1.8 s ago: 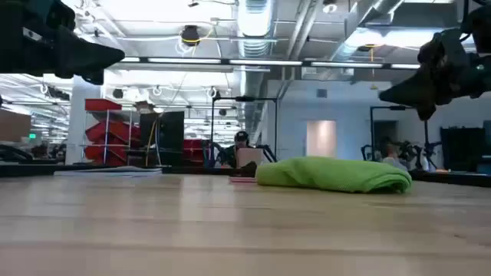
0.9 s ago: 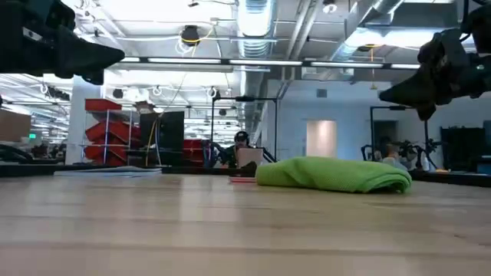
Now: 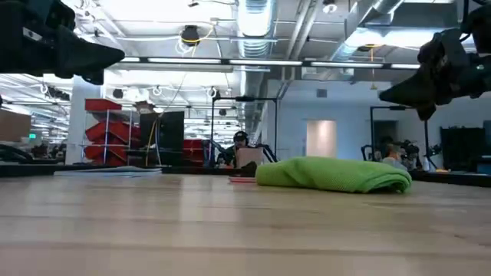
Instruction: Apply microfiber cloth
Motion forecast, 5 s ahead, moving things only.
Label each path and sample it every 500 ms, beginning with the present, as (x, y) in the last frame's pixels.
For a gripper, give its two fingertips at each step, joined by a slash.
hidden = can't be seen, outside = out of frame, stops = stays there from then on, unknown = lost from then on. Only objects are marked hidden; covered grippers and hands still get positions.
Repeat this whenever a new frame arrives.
left gripper: (124, 55)/(123, 53) (124, 55)/(123, 53) (124, 55)/(123, 53) (124, 55)/(123, 53) (124, 55)/(123, 53) (127, 57)/(126, 55) (141, 65)/(140, 63) (155, 74)/(154, 71) (170, 85)/(169, 83) (188, 107)/(187, 104) (207, 127)/(206, 125)

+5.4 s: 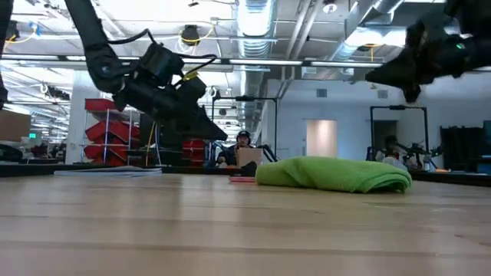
smartphone in pink case: (250, 179) (250, 179) (250, 179) (250, 179) (250, 179) (249, 179) (247, 178) (244, 178) (237, 177) stops
left gripper: (227, 139)/(226, 136) (219, 149)/(217, 146) (217, 152)/(216, 150) (216, 154)/(216, 151) (212, 159)/(213, 155) (220, 164)/(222, 160) (228, 169)/(230, 165) (231, 170)/(233, 165) (224, 162)/(226, 158) (222, 160)/(224, 157) (229, 172)/(232, 169)
right gripper: (365, 78)/(367, 75) (311, 123)/(310, 119) (294, 146)/(292, 143) (277, 152)/(275, 148) (275, 156)/(272, 152) (273, 163)/(270, 159) (271, 170)/(267, 165) (268, 175)/(263, 170) (262, 175)/(258, 170) (257, 175)/(255, 170) (257, 176)/(254, 171)

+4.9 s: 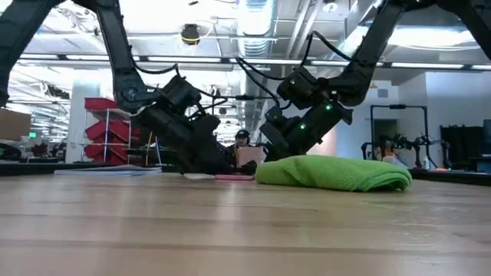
left gripper: (229, 172)/(232, 169) (228, 171)/(231, 168) (221, 166)/(224, 163) (214, 161)/(216, 158) (207, 156)/(209, 153) (208, 173)/(213, 168) (216, 173)/(222, 169) (215, 173)/(221, 169) (216, 171)/(223, 166) (224, 160)/(228, 157) (203, 166)/(209, 161)

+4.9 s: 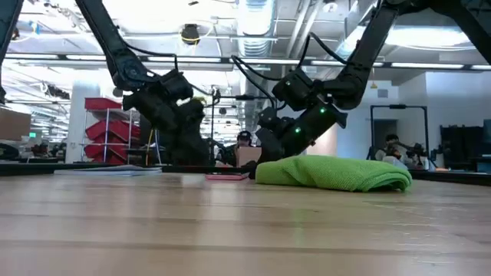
left gripper: (204, 163)/(209, 159) (201, 177)/(208, 168) (201, 176)/(209, 168) (202, 176)/(209, 168) (202, 175)/(210, 168) (204, 174)/(212, 168) (208, 173)/(214, 168) (208, 173)/(215, 168) (208, 173)/(214, 168) (206, 174)/(214, 168) (200, 175)/(213, 167)

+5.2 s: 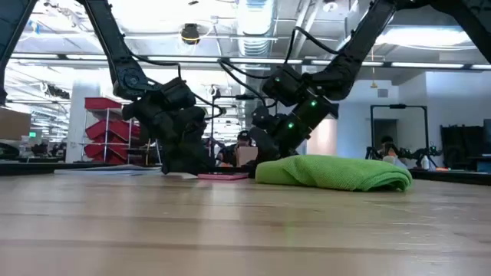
smartphone in pink case: (222, 176) (217, 170) (216, 161) (213, 139) (211, 117) (172, 79) (147, 74) (143, 75) (142, 73) stops
left gripper: (197, 176)/(213, 167) (203, 170)/(212, 168) (217, 163)/(210, 169) (213, 143)/(207, 145) (209, 122)/(205, 121) (172, 87)/(168, 86) (148, 84)/(145, 82) (143, 85)/(140, 84) (141, 83)/(138, 82) stops
right gripper: (250, 178)/(247, 171) (240, 178)/(237, 172) (233, 179)/(232, 174) (252, 163)/(250, 159) (270, 148)/(269, 144) (317, 104)/(315, 100) (336, 60)/(333, 54) outside outside outside outside

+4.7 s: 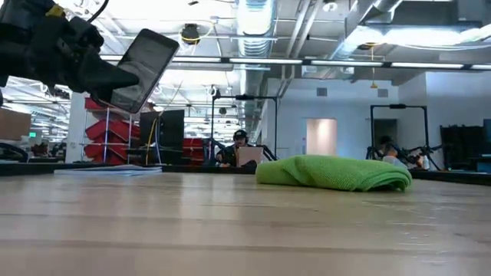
smartphone in pink case: (141, 71) (141, 71) (141, 72) (141, 77) (140, 81) (138, 85) (129, 61) (124, 49) stops
aerosol duster can: hidden hidden (2, 65) (2, 65) (4, 78) (9, 93) stops
left gripper: (139, 81)/(136, 79) (139, 81)/(136, 79) (139, 81)/(136, 80) (139, 87)/(136, 85) (138, 91)/(135, 89) (137, 95)/(134, 94) (127, 70)/(124, 68) (123, 58)/(120, 57) (123, 60)/(120, 59) stops

